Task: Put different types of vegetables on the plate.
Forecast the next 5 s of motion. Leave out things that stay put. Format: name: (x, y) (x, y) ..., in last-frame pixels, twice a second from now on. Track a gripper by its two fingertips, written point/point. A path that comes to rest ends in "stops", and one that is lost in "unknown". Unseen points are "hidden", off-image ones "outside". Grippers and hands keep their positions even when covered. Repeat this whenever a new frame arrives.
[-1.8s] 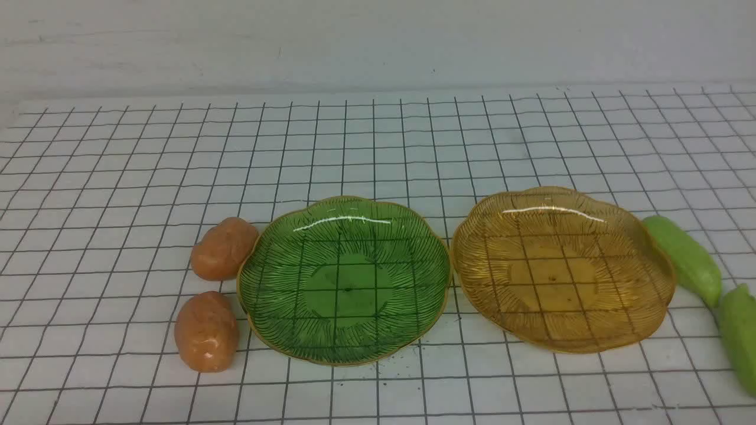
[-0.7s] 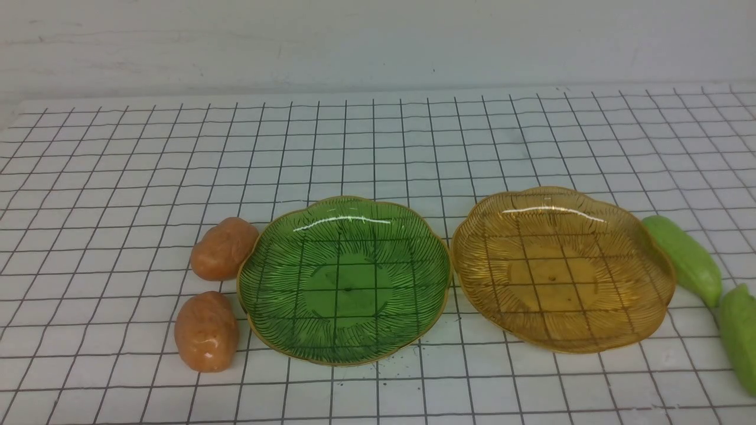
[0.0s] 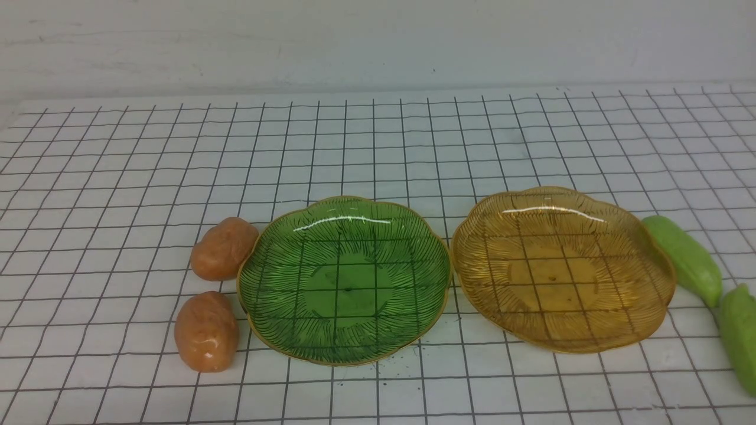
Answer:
green cucumber: (742, 339) (742, 339) (742, 339) (742, 339) (744, 326) (749, 292) (687, 246) (537, 260) (515, 271) stops
robot's left gripper: outside (96, 415)/(96, 415) (106, 405)/(106, 405) (125, 410)/(125, 410) (134, 416)/(141, 415) stops
robot's right gripper: outside outside outside outside (751, 340)/outside (743, 362)/outside (683, 250)/(727, 253) (517, 276)/(563, 266) (660, 238)/(727, 222) (698, 278)/outside (685, 293)/(729, 282)

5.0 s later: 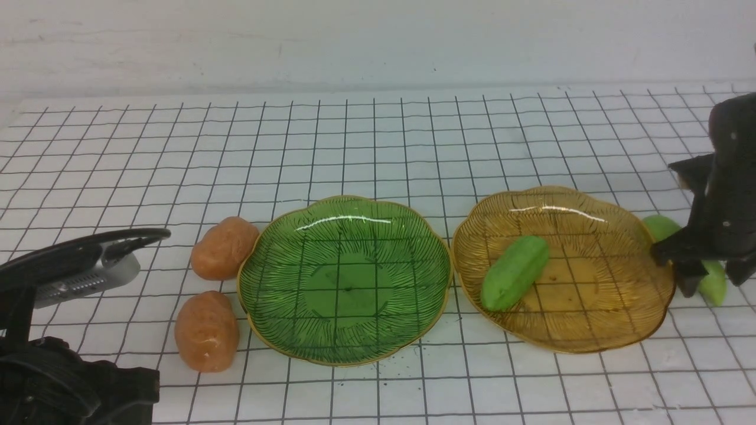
brown potato: (207, 332) (207, 332) (207, 332) (207, 332) (207, 332) (207, 332) (201, 334) (275, 321) (350, 307) (363, 303) (362, 306)
green cucumber: (688, 256) (723, 182) (595, 217) (607, 254) (617, 255) stops
robot's left gripper: (135, 417)/(144, 415) (133, 417)/(142, 415) (129, 405)/(143, 402) (113, 382)/(161, 372) (145, 341)/(191, 331) (174, 334)/(221, 322) (176, 344)/(219, 333) (154, 244)/(203, 235) (335, 310)/(378, 309) (342, 296)/(393, 294) (249, 212)/(300, 214)
robot's right gripper: (685, 293)/(729, 282) (725, 225)/outside (599, 257)/(628, 255) (568, 273)/(626, 265) (647, 235)/(675, 230) outside outside stops

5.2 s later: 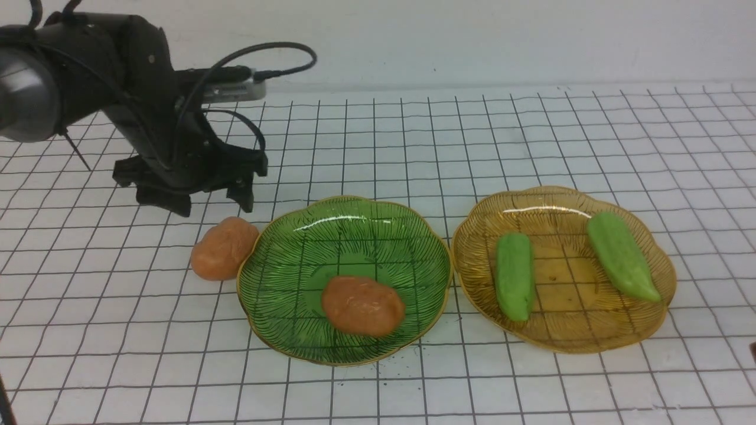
brown potato: (224, 248) (219, 250) (224, 243) (276, 217) (319, 251) stops
robot's left gripper: (200, 209)/(252, 206) (196, 245)/(245, 240) (187, 243)/(231, 241) (275, 218)/(320, 217) (303, 243)/(353, 245) (297, 217)/(341, 220) (299, 205)/(301, 205) (258, 150)/(258, 150) (249, 148)/(249, 148) (179, 60)/(179, 60) (6, 275)/(6, 275)

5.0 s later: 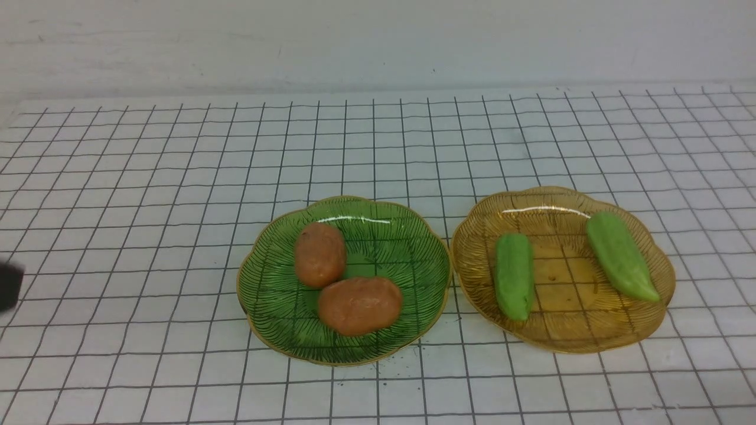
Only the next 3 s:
robot's left gripper: (6, 275)/(6, 275) (23, 336)/(23, 336) (84, 372)/(84, 372) (51, 421)/(51, 421) outside stops

